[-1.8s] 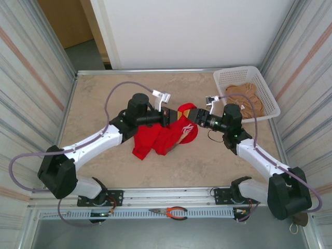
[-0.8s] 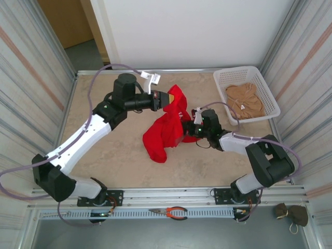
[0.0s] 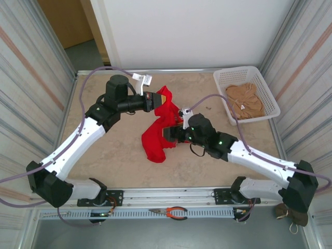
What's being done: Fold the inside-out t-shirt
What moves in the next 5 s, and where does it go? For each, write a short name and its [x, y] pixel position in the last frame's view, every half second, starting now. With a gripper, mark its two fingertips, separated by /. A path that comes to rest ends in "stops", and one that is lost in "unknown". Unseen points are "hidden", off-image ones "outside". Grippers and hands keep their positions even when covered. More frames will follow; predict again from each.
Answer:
red t-shirt: [164, 127] [171, 125] [170, 132] [173, 134] stops
robot's left gripper: [165, 99]/[165, 99] [162, 105]/[162, 105] [174, 104]/[174, 104] [178, 119]/[185, 120] [178, 137]/[187, 143] [188, 135]/[188, 135] [179, 113]/[179, 113] [180, 119]/[180, 119] [166, 116]/[166, 116] [160, 125]/[166, 126] [167, 126]/[176, 129]
robot's right gripper: [164, 129]/[177, 125] [191, 124]/[191, 124] [178, 130]/[189, 129] [212, 118]/[224, 122] [203, 137]/[214, 141] [204, 138]/[214, 142] [197, 132]/[207, 136] [190, 131]/[201, 134] [180, 123]/[180, 123] [182, 121]/[182, 121] [182, 120]/[182, 120]

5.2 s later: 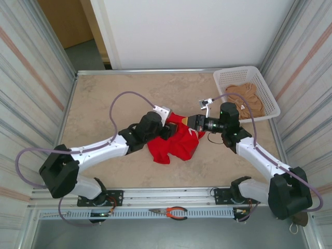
red t-shirt: [175, 136] [175, 134] [176, 132] [176, 133] [180, 130] [184, 125] [189, 121] [189, 121] [188, 122] [188, 117] [186, 97]
robot's left gripper: [167, 121]/[175, 125] [168, 96]/[168, 96] [169, 108]/[177, 114] [177, 109]/[184, 114] [181, 97]/[181, 97] [163, 105]/[170, 107] [155, 153]/[165, 151] [169, 162]/[178, 155] [175, 160]/[182, 155] [175, 158]/[176, 157] [110, 68]/[110, 68]
robot's right gripper: [183, 120]/[183, 120] [193, 110]/[193, 110] [194, 101]/[194, 101] [192, 106]/[192, 106] [201, 99]/[201, 99] [214, 83]/[214, 83] [219, 71]/[219, 71] [214, 73]/[214, 73] [212, 73]/[212, 73] [217, 72]/[217, 72] [259, 48]/[259, 48]

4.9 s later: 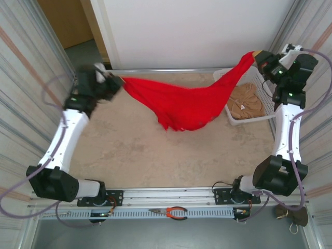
red t-shirt: [189, 100] [175, 88] [166, 113] [167, 125] [167, 125] [167, 125] [172, 102] [172, 89] [180, 83] [188, 78] [177, 95]
robot's left gripper: [125, 83]/[125, 83] [106, 60]/[106, 60] [110, 56]/[110, 55] [137, 96]/[144, 92] [121, 127]/[129, 123] [126, 129]/[126, 129] [99, 60]/[99, 60] [81, 47]/[82, 47] [99, 53]/[99, 52] [88, 42]/[88, 42] [86, 54]/[86, 54]
robot's right gripper: [254, 53]/[254, 53] [267, 40]/[267, 40] [240, 58]/[240, 58] [222, 95]/[222, 95] [220, 96]/[220, 96] [221, 96]/[221, 96] [252, 68]/[252, 68] [282, 48]/[282, 48] [251, 39]/[251, 39] [263, 25]/[263, 25] [265, 37]/[265, 37]

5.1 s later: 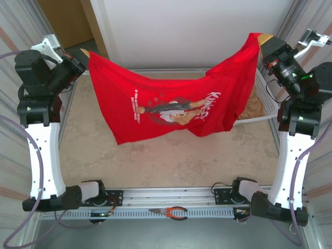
red t-shirt: [174, 100] [171, 121] [171, 122] [172, 123] [172, 123] [172, 123] [176, 120] [175, 120] [172, 122] [169, 123] [166, 117]
robot's left gripper: [87, 53]/[87, 53] [113, 74]/[113, 74] [117, 96]/[124, 93] [120, 147]/[127, 147] [119, 152]/[124, 153] [119, 154]/[122, 155] [119, 141]/[120, 141] [114, 110]/[115, 110] [121, 98]/[121, 98] [118, 82]/[118, 82] [116, 82]/[116, 81]
robot's right gripper: [262, 36]/[262, 36] [224, 56]/[224, 56] [211, 72]/[211, 72] [209, 76]/[209, 76] [210, 75]/[210, 75] [215, 74]/[215, 74] [224, 72]/[224, 72] [248, 70]/[248, 70] [237, 66]/[237, 66] [205, 101]/[214, 109] [198, 154]/[211, 159]

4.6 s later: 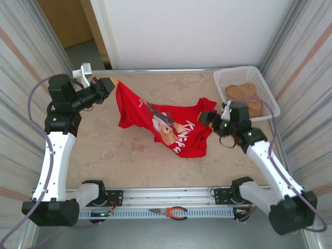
red t-shirt: [169, 123] [165, 115] [162, 107] [172, 97] [172, 128] [173, 137] [174, 137] [174, 138] [166, 129] [165, 127] [163, 126]
robot's left gripper: [117, 82]/[117, 82] [116, 82]/[116, 81] [100, 72]/[100, 72] [85, 56]/[85, 56] [100, 65]/[100, 65] [118, 91]/[124, 85] [123, 127]/[131, 121] [124, 143]/[133, 137] [124, 131]/[132, 125] [121, 128]/[129, 122] [120, 127]/[129, 121]
robot's right gripper: [200, 117]/[210, 124] [196, 153]/[209, 158] [214, 89]/[214, 89] [239, 72]/[239, 72] [229, 74]/[229, 74] [201, 96]/[208, 101] [206, 131]/[217, 135] [208, 137]/[212, 139] [207, 114]/[209, 115] [203, 122]/[209, 125] [204, 118]/[204, 118]

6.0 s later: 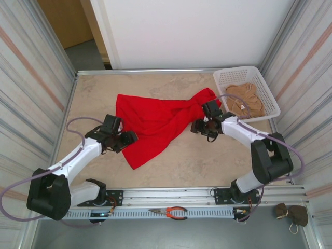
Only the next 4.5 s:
red t-shirt: [159, 123] [163, 123] [167, 124] [171, 125] [172, 123] [174, 122] [175, 117] [173, 112] [168, 111] [164, 110]
robot's left gripper: [127, 146]/[136, 140] [125, 147]/[134, 141] [125, 149]/[135, 143] [137, 166]/[147, 163] [140, 169]/[148, 166] [145, 163]/[145, 163] [116, 102]/[116, 102] [111, 94]/[111, 93] [90, 58]/[90, 58] [106, 46]/[106, 45]
robot's right gripper: [194, 130]/[204, 132] [205, 126]/[205, 126] [219, 141]/[219, 141] [219, 146]/[219, 146] [219, 145]/[220, 145] [220, 144]/[220, 144] [227, 121]/[227, 121] [229, 109]/[229, 109] [243, 74]/[244, 74] [222, 49]/[222, 50]

